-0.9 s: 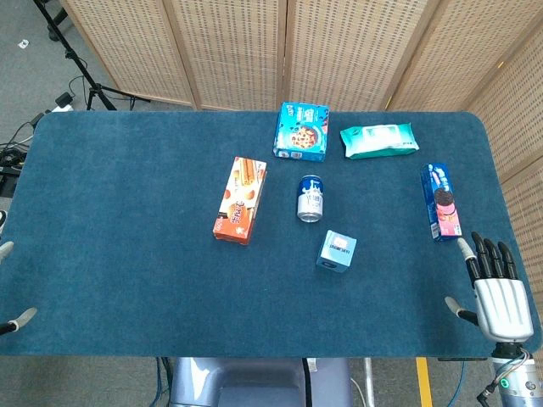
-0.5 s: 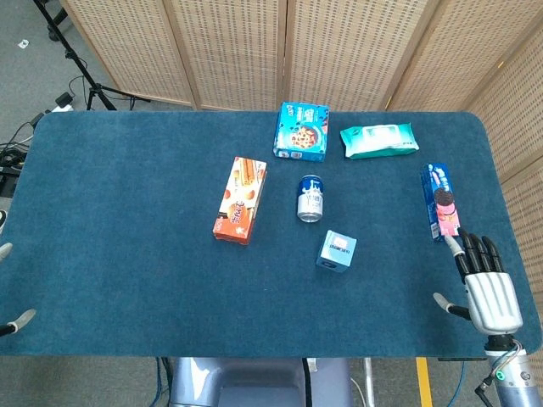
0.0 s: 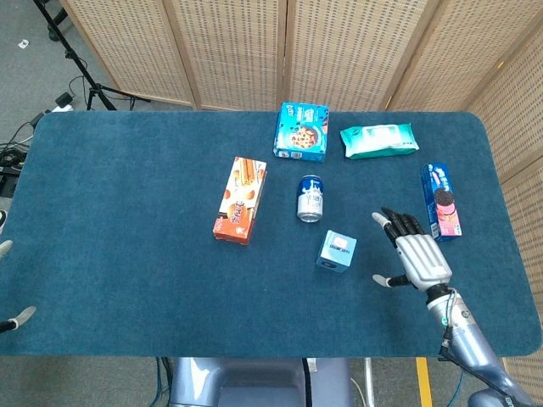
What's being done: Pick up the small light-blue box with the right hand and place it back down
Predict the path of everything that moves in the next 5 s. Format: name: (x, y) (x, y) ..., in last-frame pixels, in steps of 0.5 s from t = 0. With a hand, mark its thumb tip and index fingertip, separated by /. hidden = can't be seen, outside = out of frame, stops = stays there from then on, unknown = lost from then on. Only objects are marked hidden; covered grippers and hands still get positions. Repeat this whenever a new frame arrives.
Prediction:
small light-blue box: (336, 251) (336, 251) (336, 251) (345, 247) (374, 259) (402, 265) (407, 264) (407, 264) (407, 262) (394, 261) (374, 274)
left robot hand: (35, 308)/(11, 242) (33, 307)/(9, 241) (31, 305)/(6, 239) (31, 306)/(6, 240) (39, 308)/(19, 243) (45, 309)/(27, 243) (44, 309)/(24, 243) stops
right robot hand: (373, 276)/(373, 214) (342, 275)/(340, 217) (331, 267)/(332, 221) (339, 264)/(338, 221) (375, 277)/(362, 237) (405, 281)/(389, 242) (419, 283)/(390, 233) (411, 280)/(382, 231) (408, 278)/(385, 241) (396, 276)/(380, 242) (378, 288)/(372, 256)

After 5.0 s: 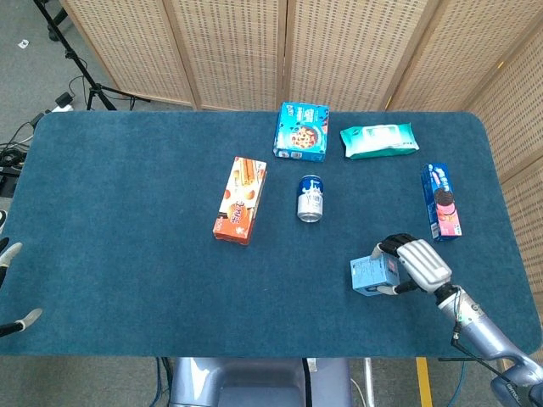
small light-blue box: (374, 274) (378, 271) (386, 275) (390, 277) (390, 277) (390, 277) (386, 277) (370, 270) (368, 258) (371, 266) (372, 268)
left robot hand: (41, 309)/(20, 244) (42, 309)/(24, 244) (44, 311)/(25, 245) (45, 311)/(26, 245) (44, 310)/(26, 244) (45, 309)/(27, 243) (46, 309)/(28, 243) (46, 311)/(29, 245) (48, 311)/(31, 246) (50, 311)/(36, 246) (53, 311)/(39, 246)
right robot hand: (378, 288)/(372, 256) (385, 283)/(377, 251) (404, 294)/(386, 249) (408, 301)/(376, 255) (393, 297)/(352, 265) (390, 294)/(350, 266) (387, 292)/(359, 269) (372, 287)/(354, 252) (370, 278)/(363, 237) (370, 282)/(368, 242) (372, 282)/(370, 244)

